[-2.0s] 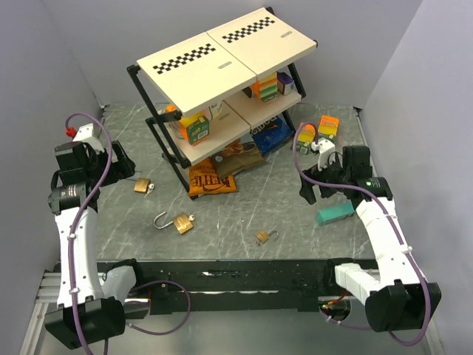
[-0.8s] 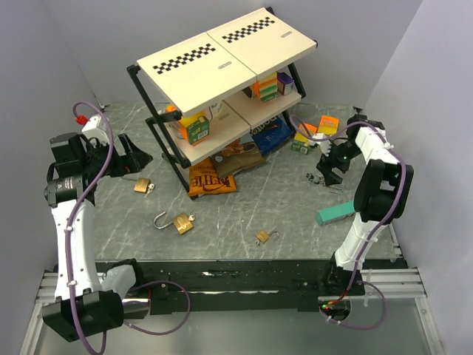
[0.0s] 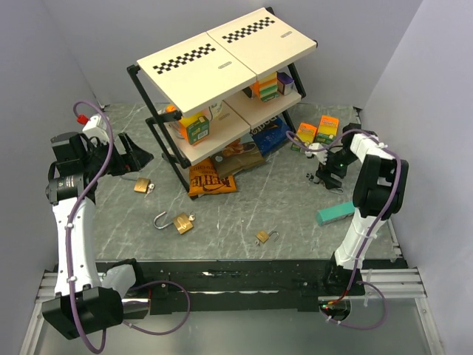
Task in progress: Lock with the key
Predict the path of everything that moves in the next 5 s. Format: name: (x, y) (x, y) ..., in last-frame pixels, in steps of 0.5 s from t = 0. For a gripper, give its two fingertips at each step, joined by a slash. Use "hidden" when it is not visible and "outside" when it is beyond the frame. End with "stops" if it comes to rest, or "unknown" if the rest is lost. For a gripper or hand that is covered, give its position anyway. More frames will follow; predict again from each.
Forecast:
long-shackle brass padlock: (331, 187) (331, 187) (331, 187) (328, 181) (320, 176) (308, 177) (309, 175) (311, 172) (317, 167) stops
bunch of dark keys: (313, 178) (313, 178) (313, 178) (314, 176) (310, 172) (299, 170) (305, 167) (309, 165) hidden hidden hidden
robot's left gripper: (131, 159)/(152, 156) (131, 160)/(151, 157) (129, 161)/(149, 156) (128, 161)/(149, 156) (126, 157)/(148, 153) (127, 140)/(150, 145) (171, 87)/(185, 110) (269, 132)/(283, 155) (290, 160)/(307, 176) (301, 172)/(315, 184) (308, 170)/(313, 174)
robot's right gripper: (328, 189)/(331, 173) (325, 188)/(327, 177) (325, 185)/(326, 179) (321, 182)/(323, 176) (315, 165)/(319, 160) (304, 167)/(309, 165) (303, 163)/(308, 162) (316, 161)/(321, 163) (325, 156)/(329, 162) stops

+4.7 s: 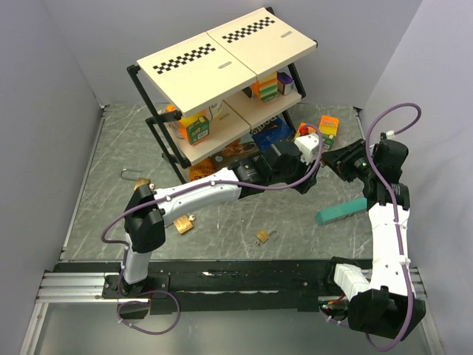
long-shackle brass padlock: (319, 166) (314, 167) (310, 168) (299, 185) (288, 204) (286, 206) (283, 209) (280, 210) (277, 210) stops
bunch of dark keys: hidden hidden (316, 171) (308, 188) (300, 208) (301, 218) (298, 222) (294, 221) (290, 221) stops
robot's left gripper: (303, 171)/(315, 182) (311, 172)/(311, 172) (305, 177)/(305, 177) (282, 186)/(282, 186) (276, 206)/(276, 206) (274, 207)/(274, 207) (272, 210)/(272, 210) (270, 211)/(270, 211) stops
robot's right gripper: (324, 154)/(327, 161) (322, 154)/(326, 160) (314, 153)/(328, 166) (306, 196)/(321, 175) (300, 206)/(304, 182) (292, 217)/(293, 203) (289, 215)/(289, 208) (286, 213)/(286, 209) (282, 215)/(282, 212) (279, 213)/(279, 210) (278, 216)/(278, 207)

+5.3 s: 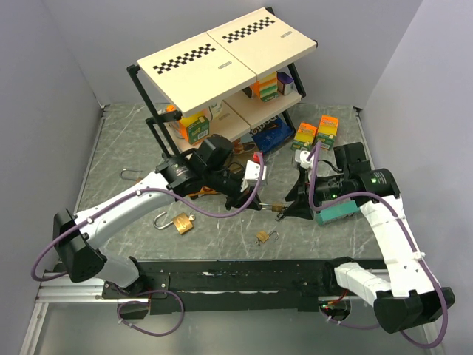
long-shackle brass padlock: (272, 207) (272, 207) (267, 207) (262, 206) (261, 206) (262, 205) (269, 203) (279, 203) (282, 208) hidden hidden
bunch of dark keys: (281, 215) (283, 213) (291, 209) (315, 197) (341, 185) (351, 183) (352, 184) (352, 184) (352, 184) (352, 184) hidden
robot's left gripper: (261, 208)/(261, 208) (261, 209)/(261, 209) (260, 209)/(260, 209) (252, 208)/(252, 208) (252, 207)/(252, 207) (253, 207)/(253, 207) (254, 208)/(254, 208) (269, 208)/(269, 208) (272, 214)/(272, 214) stops
robot's right gripper: (284, 213)/(285, 200) (284, 210)/(284, 204) (286, 208)/(286, 208) (312, 194)/(312, 194) (343, 175)/(343, 175) (348, 179)/(348, 179) (344, 173)/(356, 172) (327, 179)/(346, 162) (291, 221)/(295, 191) (280, 221)/(279, 203) (281, 212)/(281, 202)

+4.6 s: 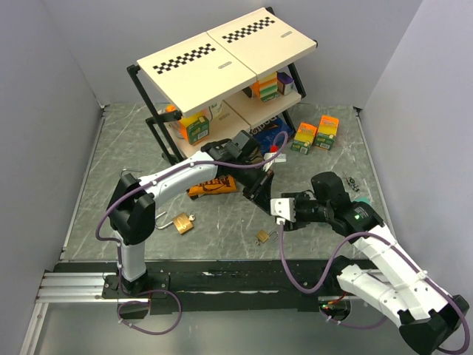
long-shackle brass padlock: hidden hidden (286, 203) (307, 188) hidden hidden hidden (336, 185) stops
robot's left gripper: (272, 214)/(272, 214) (271, 210)/(272, 211) (278, 163)/(286, 179) (266, 138)/(278, 161) (263, 147)/(274, 169) (263, 153)/(273, 175) (261, 156)/(271, 178) (260, 165)/(269, 187) (266, 211)/(275, 230) (261, 231)/(272, 248) (254, 232)/(267, 245)
robot's right gripper: (281, 218)/(280, 202) (281, 212)/(281, 202) (290, 210)/(292, 200) (307, 200)/(313, 194) (329, 190)/(337, 189) (332, 184)/(339, 184) (331, 185)/(341, 185) (328, 181)/(342, 181) (329, 168)/(346, 166) (325, 183)/(343, 181) (323, 185)/(342, 182)

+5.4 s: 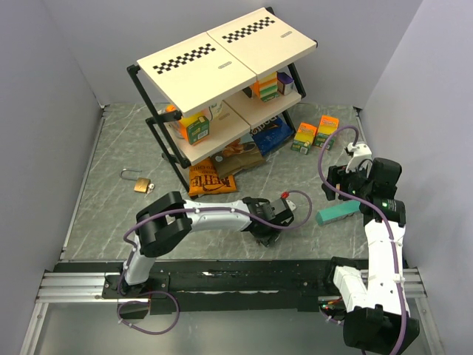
small brass padlock with key: (267, 237) (273, 218) (290, 154) (295, 147) (295, 147) (298, 144) (302, 144) (303, 143) (303, 142) (308, 155) (292, 175)
robot's left gripper: (258, 234)/(267, 242) (263, 221)/(268, 224) (286, 154)/(293, 156) (286, 158)/(292, 159) (285, 153)/(290, 153) (291, 155)/(296, 152) (296, 156)/(300, 152) (297, 155)/(301, 151) (295, 158)/(305, 147) (290, 167)/(305, 163) (270, 170)/(280, 190)
robot's right gripper: (322, 185)/(342, 181) (316, 185)/(339, 179) (312, 184)/(336, 175) (311, 167)/(329, 161) (313, 156)/(329, 152) (307, 155)/(324, 152) (292, 157)/(309, 152) (294, 153)/(302, 151) (298, 152)/(302, 151) (306, 165)/(309, 164) (291, 185)/(294, 183)

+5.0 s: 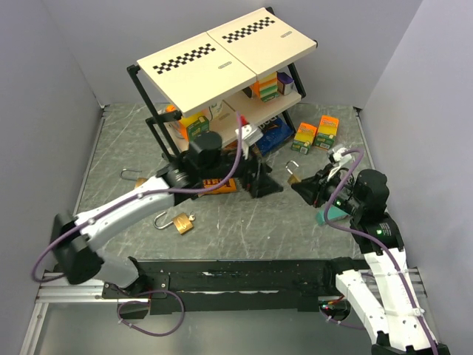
small brass padlock with key: (293, 174) (272, 195) (267, 206) (267, 208) (267, 208) (267, 208) (267, 207) (268, 205) (272, 209) stops
robot's left gripper: (272, 170)/(283, 188) (246, 177)/(248, 206) (259, 187)/(257, 205) (264, 193)/(263, 198) (262, 198)/(262, 198) (260, 197)/(260, 199) (258, 201)/(258, 201) (258, 205)/(258, 205) (262, 210)/(262, 210) stops
robot's right gripper: (293, 184)/(295, 182) (275, 202)/(275, 201) (270, 212)/(270, 210) (270, 213)/(269, 211) (270, 213)/(269, 211) (270, 213)/(269, 212) (271, 208)/(274, 192) (279, 214)/(284, 186) (278, 216)/(279, 195) (275, 214)/(275, 208) (272, 210)/(272, 207)

